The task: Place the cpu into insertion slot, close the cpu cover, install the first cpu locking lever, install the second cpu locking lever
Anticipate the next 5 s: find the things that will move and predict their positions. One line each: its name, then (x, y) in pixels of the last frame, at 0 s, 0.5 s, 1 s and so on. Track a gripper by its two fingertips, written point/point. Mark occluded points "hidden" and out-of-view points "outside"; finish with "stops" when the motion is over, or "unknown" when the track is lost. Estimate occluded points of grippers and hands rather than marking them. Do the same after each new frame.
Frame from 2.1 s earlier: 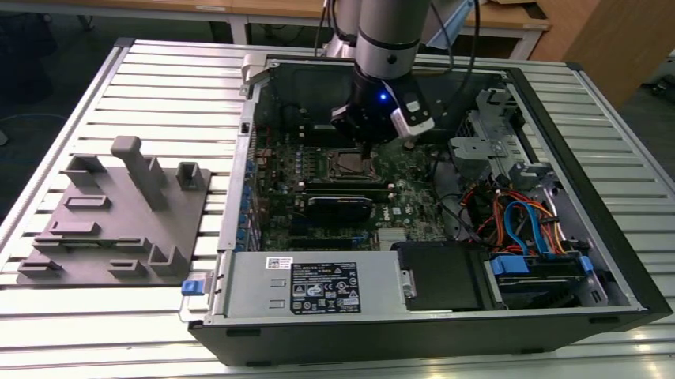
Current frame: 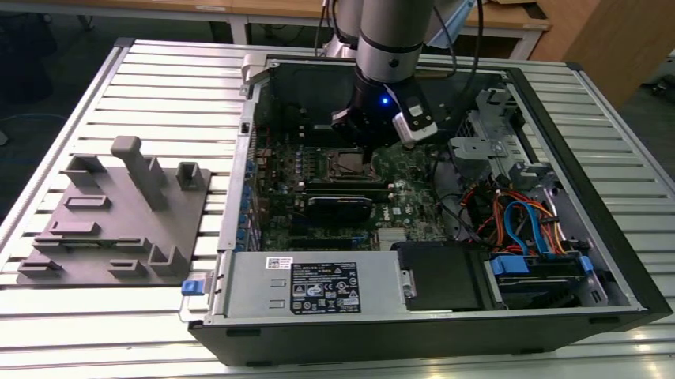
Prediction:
gripper: (365, 166)/(364, 166) (365, 166)/(364, 166) (365, 168)/(365, 168) (365, 168)/(365, 168) (366, 164)/(366, 164) (366, 163)/(366, 163) (367, 169)/(367, 169) (365, 170)/(365, 170) (364, 173)/(364, 173) (361, 175)/(361, 175) (352, 176)/(352, 176)

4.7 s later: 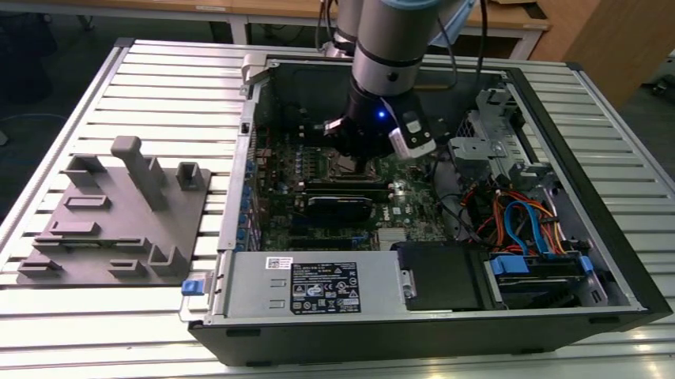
metal cpu locking lever: (361, 169) (358, 170) (355, 171) (352, 172) (351, 173) stops
gripper: (358, 176)/(358, 176) (350, 176)/(350, 176) (347, 177)/(347, 177) (343, 179)/(343, 179) (341, 181)/(341, 181) (340, 182)/(340, 182) (338, 182)/(338, 182) (337, 184)/(337, 184) (334, 184)/(333, 184) stops

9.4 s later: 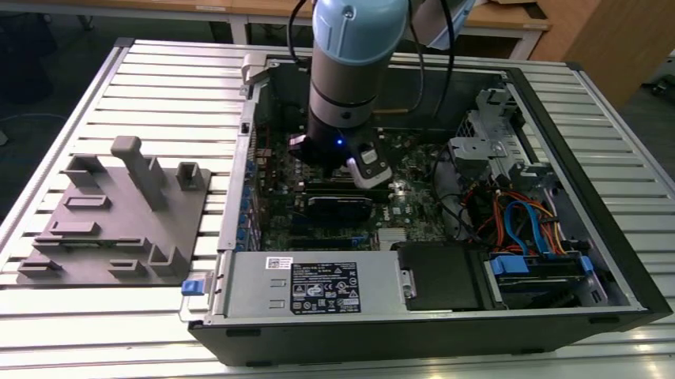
gripper: (327, 179)/(327, 179) (327, 176)/(327, 176) (328, 173)/(328, 173) (328, 169)/(328, 169) (328, 163)/(328, 163) (333, 162)/(333, 162) (338, 162)/(338, 162) (339, 164)/(339, 164) (339, 166)/(339, 166) stops

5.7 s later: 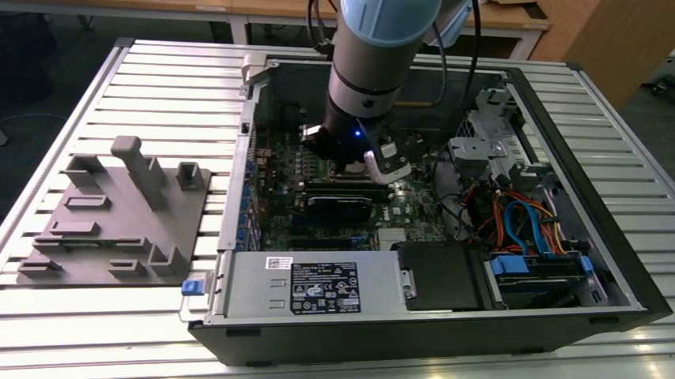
gripper: (339, 175)/(339, 175) (338, 179)/(338, 179) (335, 179)/(335, 179) (334, 181)/(334, 181) (332, 183)/(332, 183) stops

